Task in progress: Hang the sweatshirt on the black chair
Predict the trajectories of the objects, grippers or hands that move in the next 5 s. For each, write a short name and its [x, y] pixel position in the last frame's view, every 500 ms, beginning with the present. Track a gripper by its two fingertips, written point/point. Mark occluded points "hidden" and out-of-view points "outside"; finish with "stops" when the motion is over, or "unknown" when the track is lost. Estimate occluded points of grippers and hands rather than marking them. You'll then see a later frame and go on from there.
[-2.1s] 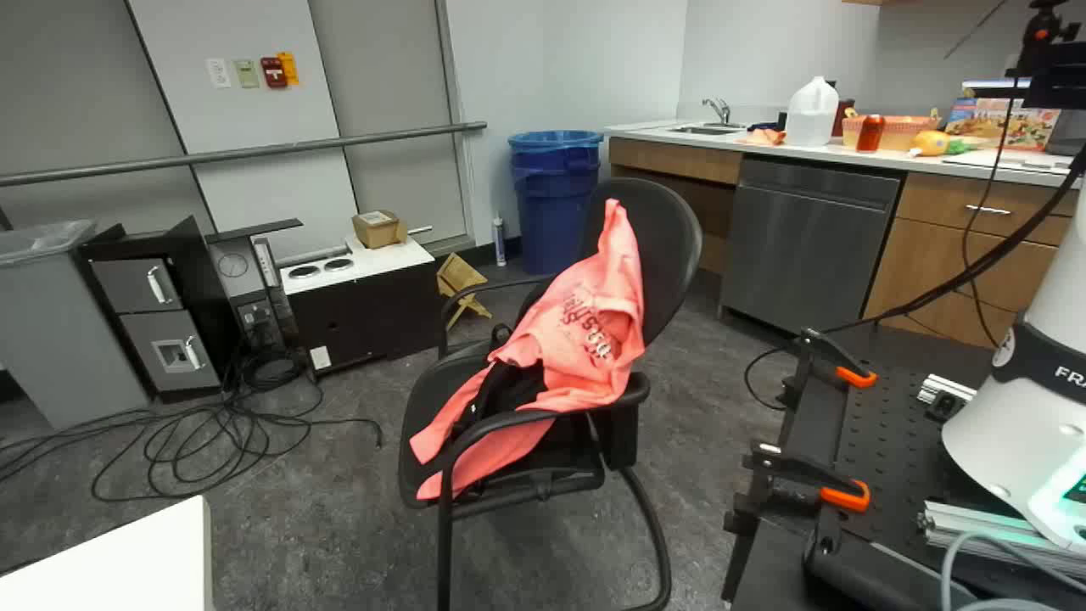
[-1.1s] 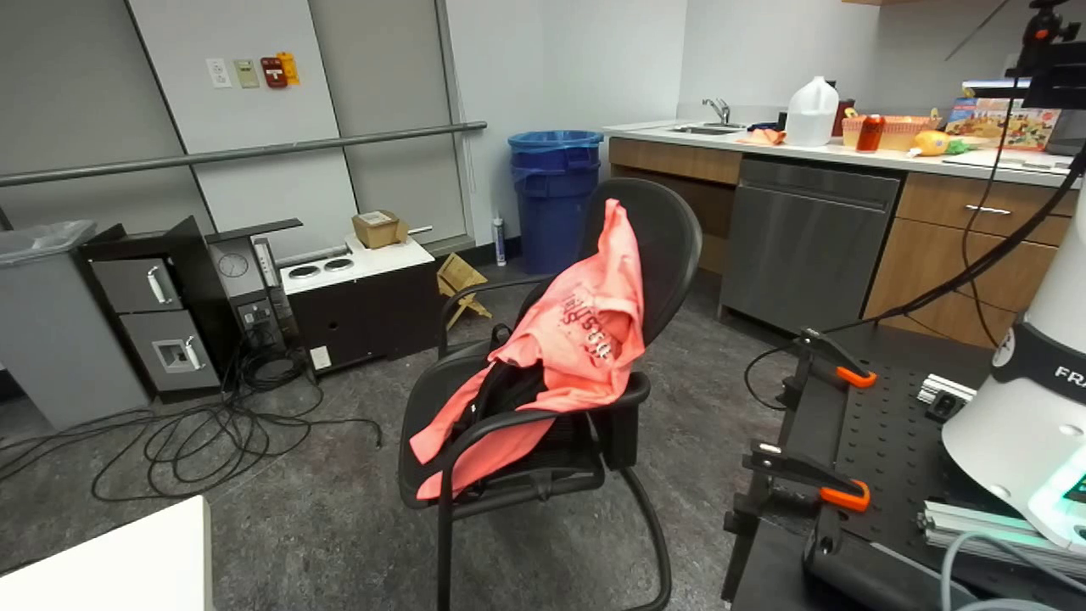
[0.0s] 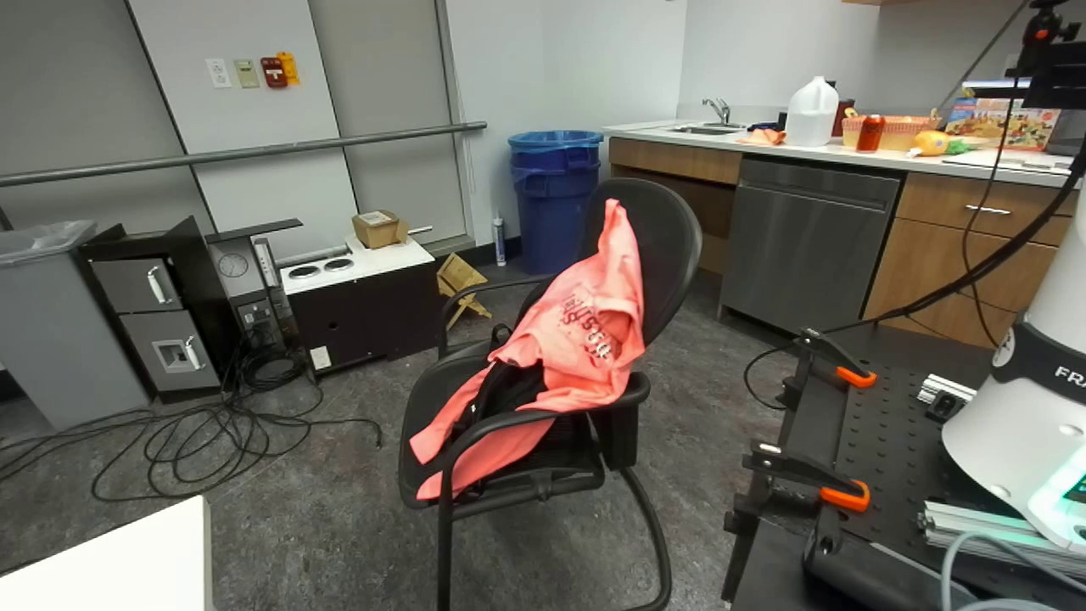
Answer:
gripper: outside [673, 11]/[644, 22] [677, 22]/[644, 31] [660, 60]/[620, 69] [611, 106]/[566, 115] [605, 136]/[559, 146] [632, 159]/[585, 172] [631, 161]/[585, 174] [633, 177]/[587, 191] [636, 205]/[591, 221] [634, 227]/[591, 243]

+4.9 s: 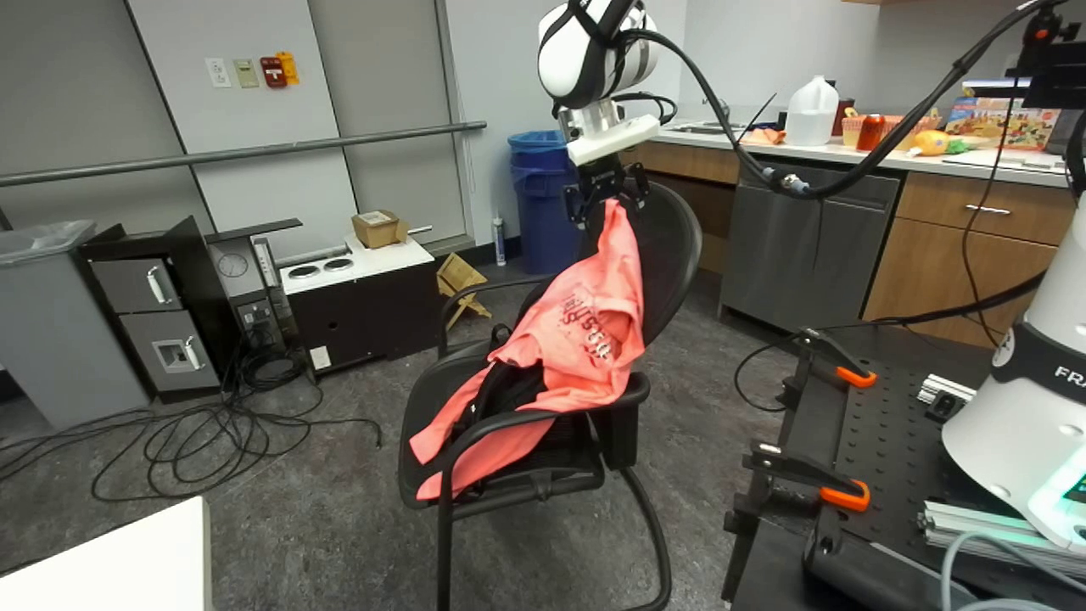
coral pink sweatshirt: [560, 348] [560, 348] [560, 348] [560, 348] [566, 334] [574, 316] [582, 293] [596, 240] [608, 207] [614, 221] [624, 235]
gripper: [636, 223]/[592, 239] [629, 237]/[587, 253] [628, 249]/[593, 264] [621, 257]/[610, 261] [619, 230]/[618, 230] [628, 169]/[627, 169] [627, 109]/[626, 109] [631, 60]/[630, 60] [650, 17]/[649, 17] [670, 34]/[668, 34] [702, 104]/[701, 105]

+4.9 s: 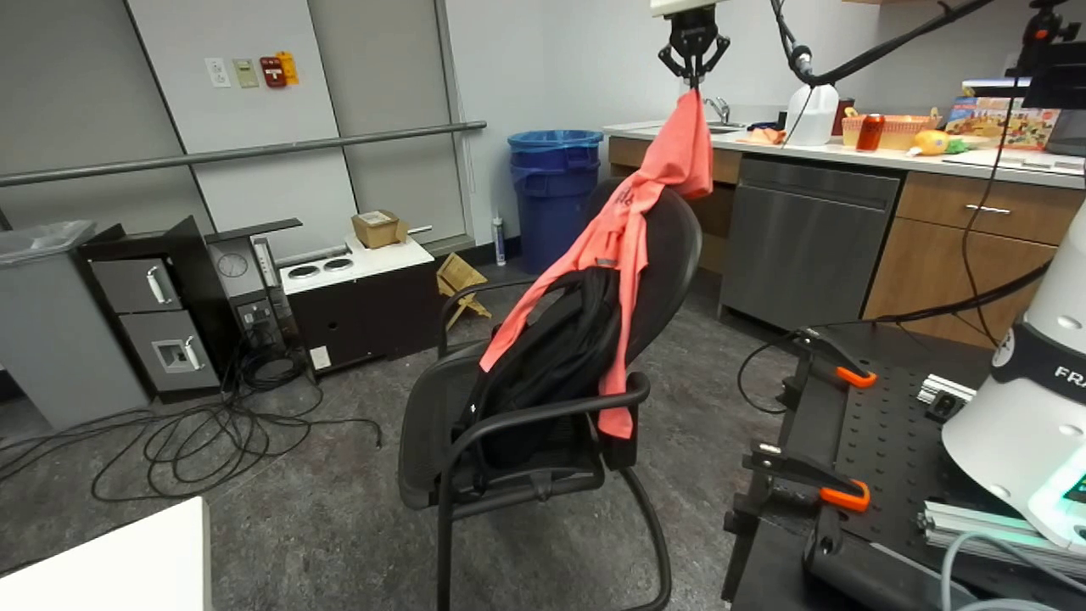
coral pink sweatshirt: [623, 234] [629, 242] [636, 244] [641, 246] [626, 259] [616, 264] stops
gripper: [696, 97]/[695, 97] [747, 150]/[746, 151] [775, 191]/[775, 191] [790, 203]/[789, 203] [810, 183]/[786, 193] [813, 145]/[769, 165] [806, 109]/[758, 127] [799, 102]/[751, 118] [796, 98]/[749, 114] [796, 97]/[748, 113] [790, 90]/[741, 102]

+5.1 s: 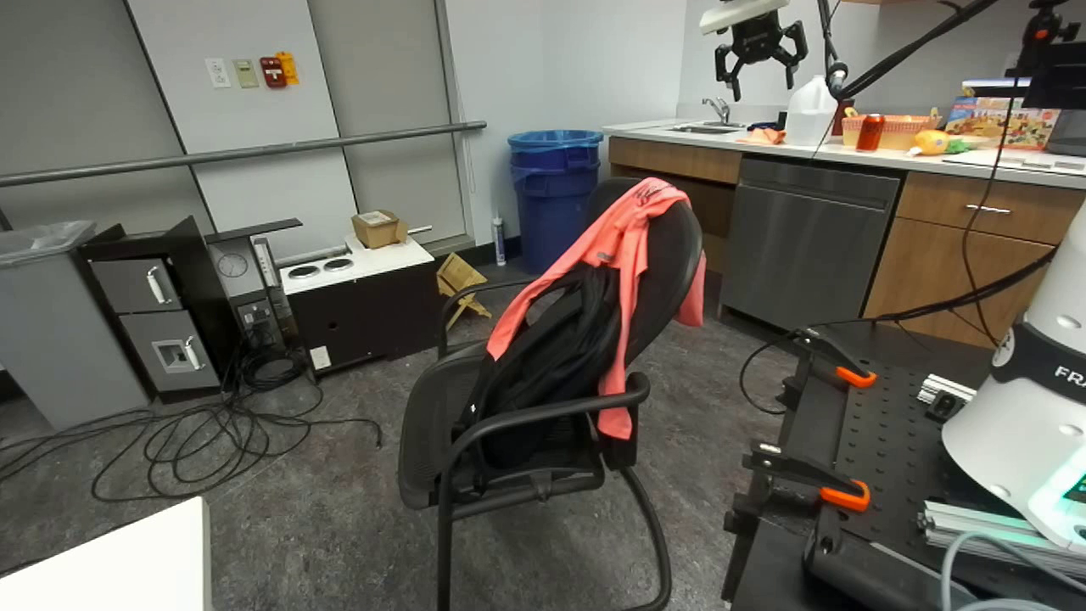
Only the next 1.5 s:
gripper: [789, 89]/[741, 100] [773, 86]/[724, 91] [740, 94]/[693, 91] [714, 103]/[667, 97]

